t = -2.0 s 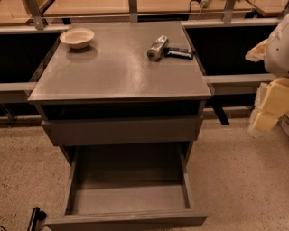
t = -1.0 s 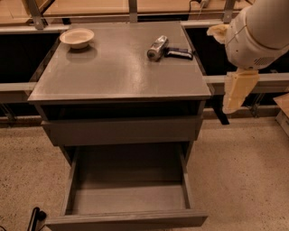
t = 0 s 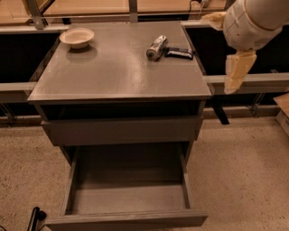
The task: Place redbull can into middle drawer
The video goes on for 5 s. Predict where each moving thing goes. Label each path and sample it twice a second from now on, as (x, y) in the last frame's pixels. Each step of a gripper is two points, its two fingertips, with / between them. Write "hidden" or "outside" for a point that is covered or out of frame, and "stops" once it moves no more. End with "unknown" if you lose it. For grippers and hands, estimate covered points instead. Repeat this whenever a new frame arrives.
robot gripper with yellow fingers: (201, 19)/(228, 92) (185, 12)/(217, 73) (174, 10)/(210, 63) (167, 10)/(205, 58) (159, 10)/(200, 53) (150, 15)/(193, 50) (145, 22)/(188, 50) (146, 31)/(184, 52) (149, 39)/(172, 54) (146, 42)/(170, 56) (145, 45)/(166, 57)

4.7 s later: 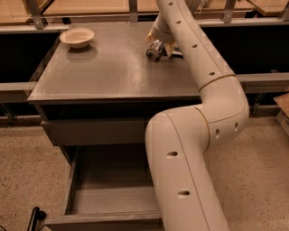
silver and blue Red Bull can: (157, 48) (156, 48) (155, 48) (158, 45) (168, 39) (172, 30) (176, 22) (173, 19) (158, 27) (144, 48) (136, 65)
robot gripper with yellow fingers: (145, 43)/(169, 57) (145, 45)/(165, 57) (145, 47)/(160, 57) (149, 41)/(163, 54) (159, 32)/(173, 49) (164, 21)/(176, 41) (169, 11)/(179, 33) (167, 5)/(177, 31) (152, 10)/(163, 41) (137, 33)/(147, 62) (131, 47)/(138, 77)

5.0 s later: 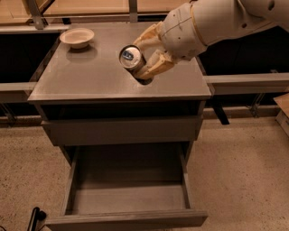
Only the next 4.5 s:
silver and blue Red Bull can: (136, 65) (135, 96) (138, 126) (142, 147) (141, 151) (144, 166) (148, 182) (149, 190) stops
robot gripper with yellow fingers: (131, 47)/(138, 77) (134, 80)/(135, 107) (139, 111)/(136, 135) (142, 134)/(138, 155) (142, 138)/(137, 158) (145, 155)/(142, 173) (149, 172)/(146, 189) (151, 177)/(148, 199) (155, 170)/(149, 205) (158, 165)/(149, 210)

